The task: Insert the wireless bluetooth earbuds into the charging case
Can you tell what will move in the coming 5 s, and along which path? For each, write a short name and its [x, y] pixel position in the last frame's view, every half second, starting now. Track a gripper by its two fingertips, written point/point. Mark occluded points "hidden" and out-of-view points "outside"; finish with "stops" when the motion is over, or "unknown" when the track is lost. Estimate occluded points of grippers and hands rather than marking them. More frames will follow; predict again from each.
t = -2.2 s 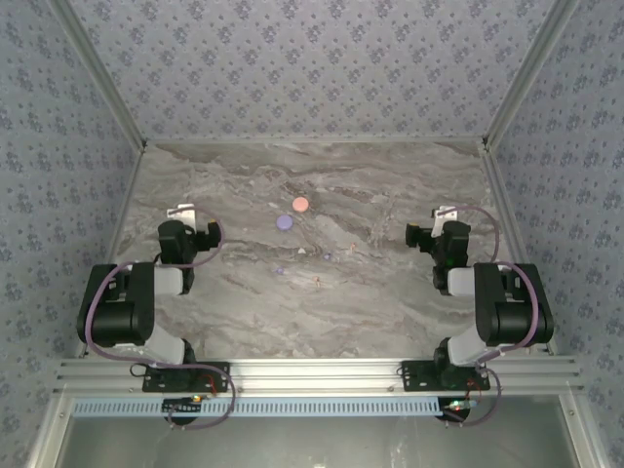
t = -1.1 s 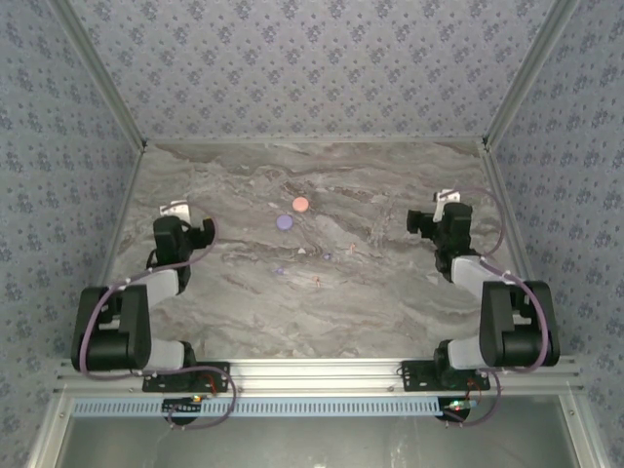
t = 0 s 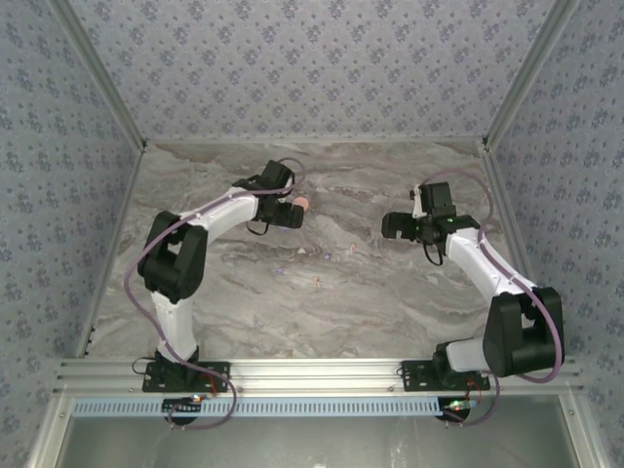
purple charging case: [284, 222] hidden hidden hidden hidden [307, 238] stops
robot's left gripper: [267, 216]/[294, 220] [275, 222]/[297, 225] [277, 222]/[294, 225] [296, 234]/[312, 238] [294, 237]/[318, 243] [278, 242]/[296, 239] [285, 247]/[297, 239] [293, 246]/[304, 239] [295, 245]/[305, 239] [297, 244]/[307, 238] [301, 242]/[308, 236]
robot's right gripper: [388, 226]/[421, 230] [388, 227]/[421, 232] [385, 230]/[418, 234] [380, 232]/[413, 235] [366, 230]/[398, 232] [339, 221]/[361, 221] [318, 233]/[327, 234] [311, 235]/[318, 236] stops

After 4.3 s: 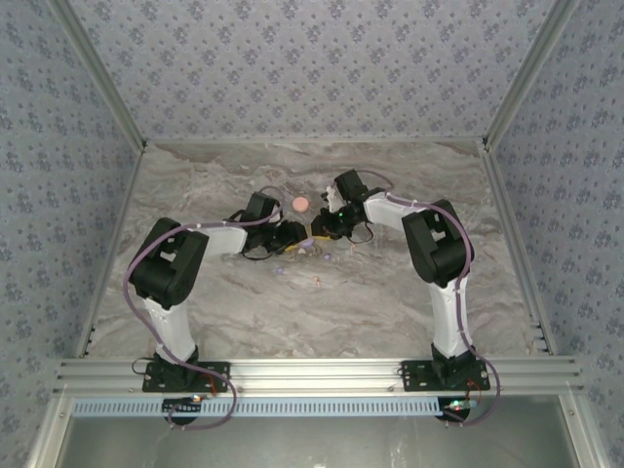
purple charging case: [307, 239] [307, 240] [307, 240] [304, 230] [307, 193] [314, 196] [317, 199] [319, 199] [321, 197] [322, 191] [324, 190]
robot's left gripper: [297, 244]/[307, 238] [300, 242]/[308, 236] [304, 239]/[309, 236] [297, 228]/[301, 225] [306, 189]/[309, 188] [315, 192]/[317, 193] [319, 195]/[320, 196] stops
robot's right gripper: [312, 235]/[316, 236] [313, 235]/[316, 236] [314, 236]/[317, 237] [324, 218]/[332, 220] [330, 202]/[338, 201] [322, 210]/[327, 205] [320, 209]/[323, 205] [320, 208]/[321, 206] [322, 201]/[323, 200] [325, 197]/[326, 196] [325, 196]/[327, 195]

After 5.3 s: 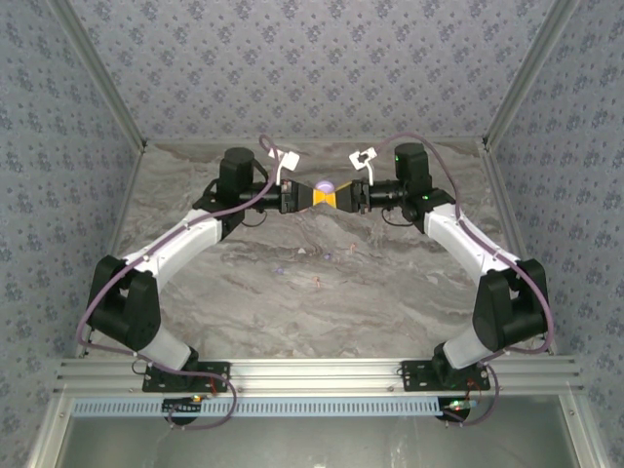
purple charging case: [324, 191] [320, 189] [326, 195] [326, 193] [327, 190] [328, 190] [329, 193] [327, 196] [325, 202] [324, 208] [319, 214]
robot's left gripper: [320, 195]/[322, 196] [316, 194]/[318, 195] [322, 200]/[323, 201] [323, 196]/[325, 198] [324, 194]/[326, 195] [325, 193]/[327, 194] [324, 197]/[326, 199] [323, 198]/[324, 202] [324, 206]/[326, 211] [324, 209]/[326, 214] [317, 217]/[318, 221]
robot's right gripper: [326, 199]/[329, 196] [334, 196]/[338, 191] [328, 202]/[330, 197] [329, 197]/[330, 195] [329, 194]/[329, 193] [329, 194]/[331, 192] [333, 199]/[338, 194] [333, 204]/[338, 199] [334, 200]/[340, 194] [340, 193]/[349, 187] [357, 209]/[371, 209]

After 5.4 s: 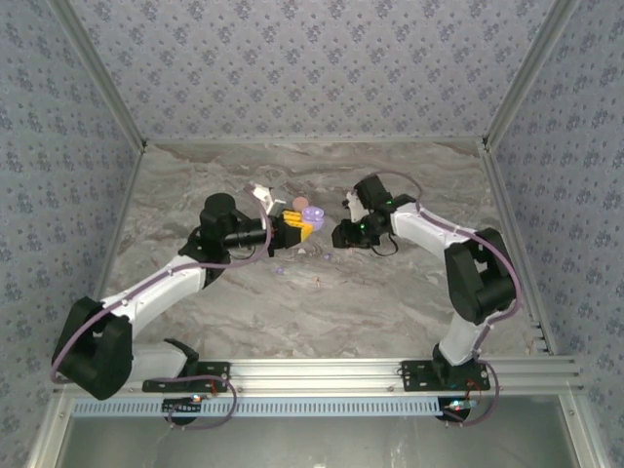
robot's right gripper: [335, 244]/[346, 244] [334, 258]/[337, 258] [328, 259]/[330, 259] [317, 249]/[323, 250] [318, 246]/[330, 243] [316, 250]/[328, 245] [316, 254]/[328, 249] [317, 254]/[329, 249] [316, 247]/[328, 241] [313, 249]/[324, 243] [315, 250]/[325, 245]

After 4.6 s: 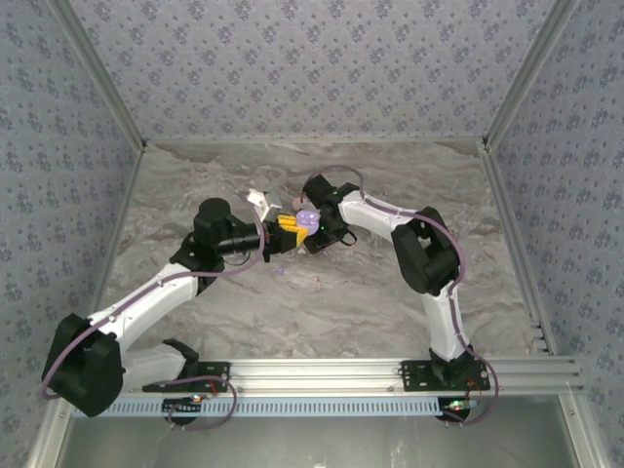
purple earbud: [327, 252] [327, 252] [327, 252] [327, 251] [329, 251] [331, 251] [331, 251] [331, 251] [334, 251] [340, 251] [343, 248]
robot's right gripper: [313, 249]/[324, 243] [315, 250]/[325, 245] [317, 250]/[325, 245] [324, 247]/[330, 244] [323, 247]/[333, 243] [324, 247]/[333, 243] [324, 247]/[333, 243] [325, 248]/[334, 244] [327, 247]/[333, 244] [330, 247]/[336, 245] [338, 242]/[344, 242]

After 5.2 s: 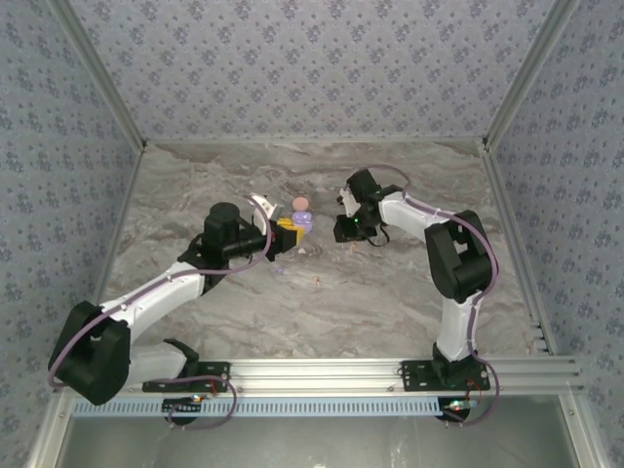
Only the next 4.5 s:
purple earbud: [343, 246] [346, 235] [345, 222] [342, 211] [330, 206] [321, 209] [319, 211] stops
robot's left gripper: [298, 227]/[302, 230] [299, 231]/[303, 234] [303, 232]/[306, 235] [306, 231]/[310, 233] [307, 227]/[310, 229] [306, 221]/[310, 225] stops
robot's right gripper: [338, 239]/[344, 238] [340, 227]/[345, 227] [342, 213]/[347, 214] [339, 199]/[344, 199] [329, 195]/[334, 195] [319, 200]/[324, 200] [316, 200]/[321, 199] stops

